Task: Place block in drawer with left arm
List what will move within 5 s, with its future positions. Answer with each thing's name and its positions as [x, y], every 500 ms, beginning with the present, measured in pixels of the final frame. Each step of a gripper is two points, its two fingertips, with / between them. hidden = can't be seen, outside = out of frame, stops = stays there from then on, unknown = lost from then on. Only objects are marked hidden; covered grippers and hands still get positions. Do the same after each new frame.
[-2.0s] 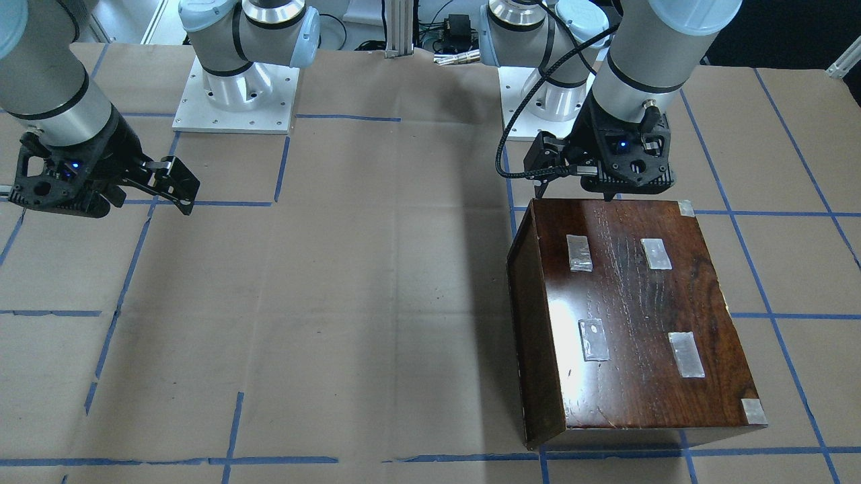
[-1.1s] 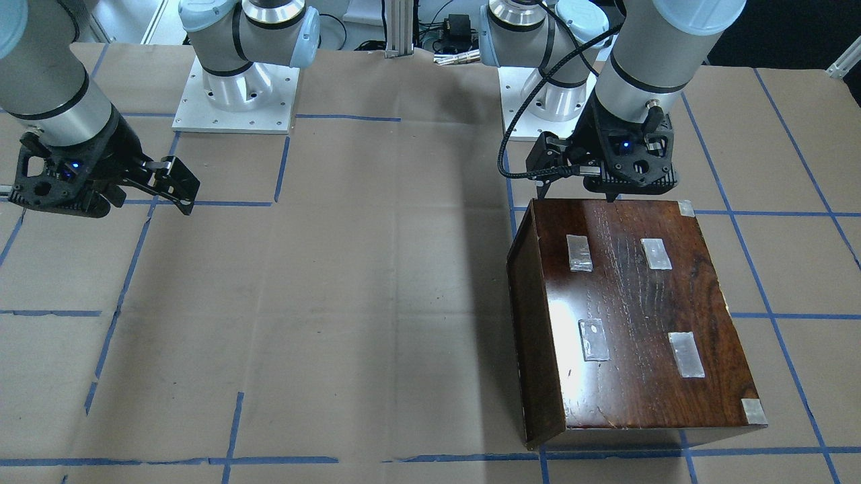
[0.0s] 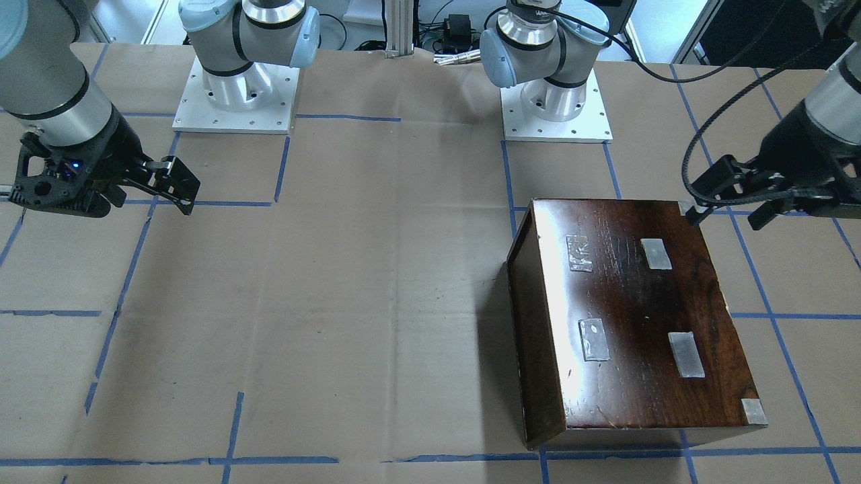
light wooden drawer: hidden hidden hidden hidden hidden hidden hidden hidden [657, 321] [666, 321] [675, 321]
robot's left gripper: [744, 225]/[687, 221] [808, 237]/[757, 229] [807, 256]/[763, 245] [791, 279]/[751, 268] [773, 301]/[736, 291] [764, 315]/[728, 305] [755, 324]/[720, 314] [753, 329]/[718, 320] [758, 330]/[723, 321] [775, 332]/[738, 324] [784, 333]/[747, 326]

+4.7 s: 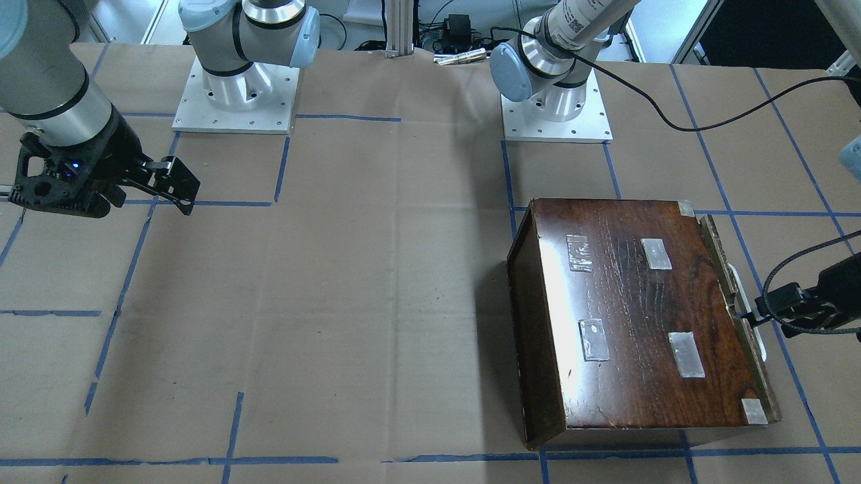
light wooden drawer: [670, 321] [678, 321] [686, 320] [697, 321] [708, 321] [720, 321] [728, 321] stops
robot's left gripper: [781, 333]/[743, 325] [788, 332]/[751, 325] [798, 329]/[758, 324] [814, 328]/[772, 323] [824, 324]/[782, 320] [835, 320]/[794, 317] [848, 318]/[804, 316] outside/[824, 315] outside outside outside

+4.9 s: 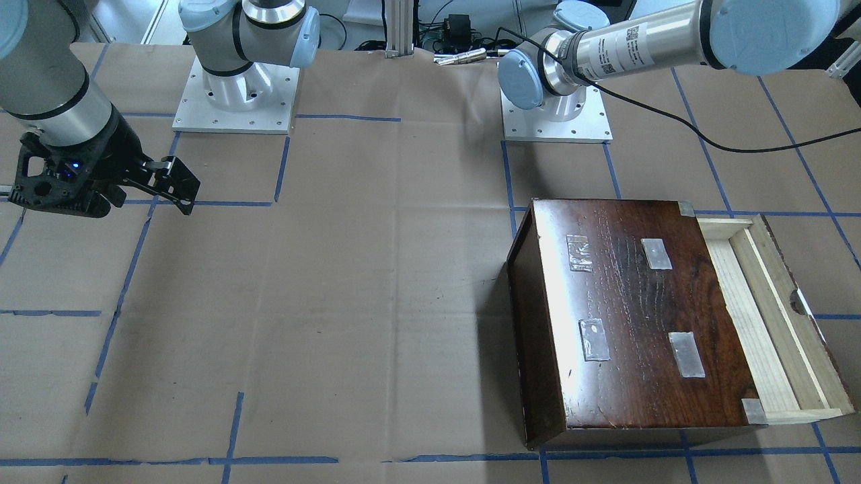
yellow block: hidden hidden hidden hidden hidden hidden hidden hidden hidden [811, 266] [785, 273]
robot's left gripper: outside outside outside outside outside outside outside outside outside/[860, 267] [823, 261]/[793, 258] [790, 267]/[759, 265]

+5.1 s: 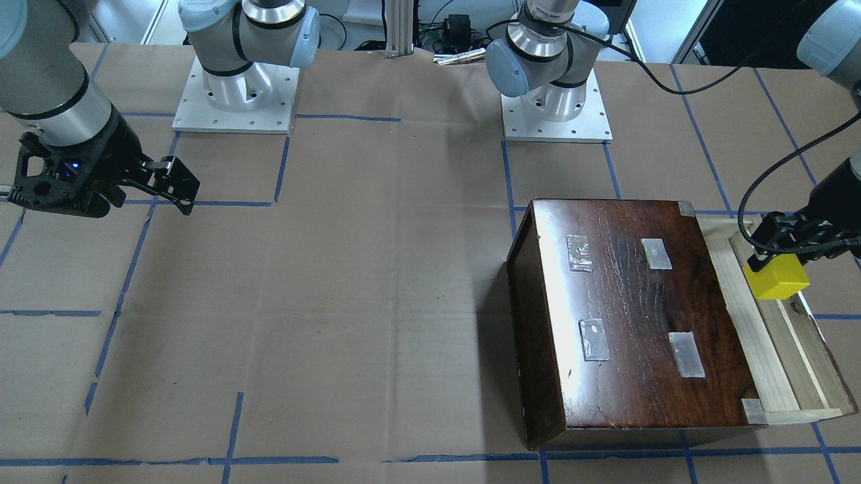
yellow block: [776, 276] [763, 287] [750, 292] [737, 284] [724, 276] stops
robot's left gripper: [783, 270]/[752, 268] [764, 282]/[735, 280] [759, 290]/[728, 288] [795, 282]/[743, 279] [807, 246]/[752, 244] [757, 229]/[701, 230] [673, 213]/[615, 216] [625, 196]/[565, 198] [615, 190]/[554, 192] [602, 190]/[541, 188] [599, 192]/[537, 185]

